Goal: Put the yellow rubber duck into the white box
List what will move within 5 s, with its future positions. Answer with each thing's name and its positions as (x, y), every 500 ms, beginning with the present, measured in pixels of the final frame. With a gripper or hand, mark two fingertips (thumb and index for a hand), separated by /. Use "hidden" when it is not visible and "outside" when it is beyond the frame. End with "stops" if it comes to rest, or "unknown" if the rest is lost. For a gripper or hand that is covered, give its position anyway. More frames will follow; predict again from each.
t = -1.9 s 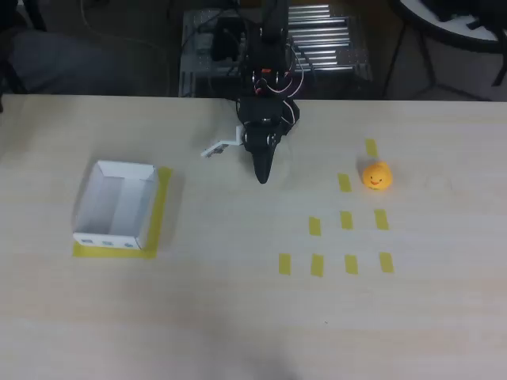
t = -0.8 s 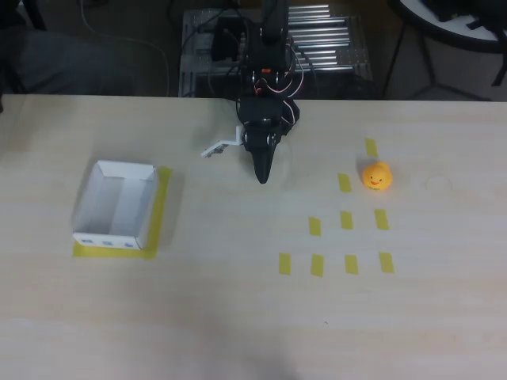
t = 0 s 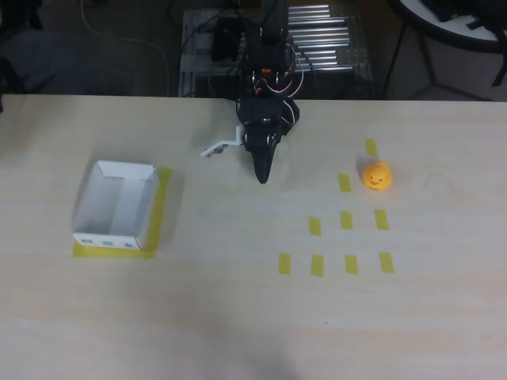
human hand: outside outside outside outside outside outside outside (5, 135)/(21, 127) (25, 158)/(47, 140) (35, 162)/(56, 147) (42, 167)/(54, 153)
gripper: (264, 184)/(264, 184) (264, 184)/(264, 184) (265, 184)/(265, 184) (264, 175)/(264, 175) (270, 164)/(270, 164) (299, 157)/(319, 166) (319, 149)/(377, 160) (331, 152)/(389, 158) (349, 164)/(404, 172) (356, 169)/(411, 179) (357, 174)/(410, 185)

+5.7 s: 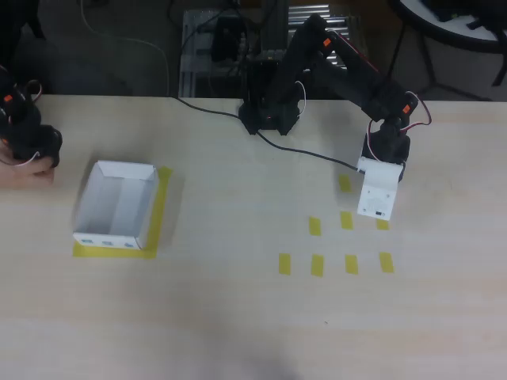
yellow rubber duck: hidden hidden (369, 169) (204, 120) (91, 169) (100, 203) (104, 208) (102, 211) (97, 220) (99, 218) (101, 218)
human hand: (52, 174)/(52, 161) (23, 166)/(22, 149) outside outside outside outside outside outside outside outside outside
gripper: (370, 180)/(388, 185) (374, 180)/(385, 183) (370, 179)/(379, 182) (195, 137)/(192, 135) (90, 175)/(83, 176) (99, 208)/(92, 211) (104, 214)/(99, 218) (107, 213)/(102, 218) (105, 214)/(91, 227) (102, 208)/(99, 210) (155, 173)/(155, 173)

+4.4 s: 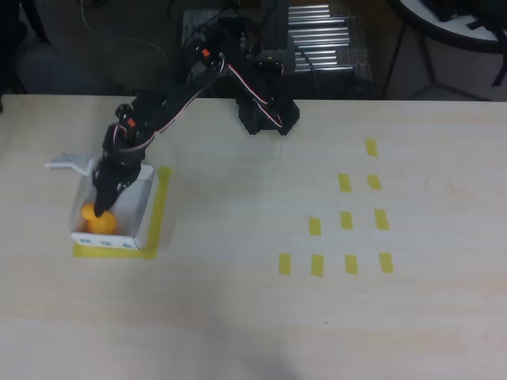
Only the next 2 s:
gripper: (106, 212)/(99, 218) (135, 184)/(135, 184) (238, 122)/(238, 122) (265, 170)/(265, 170) (266, 181)/(266, 181)

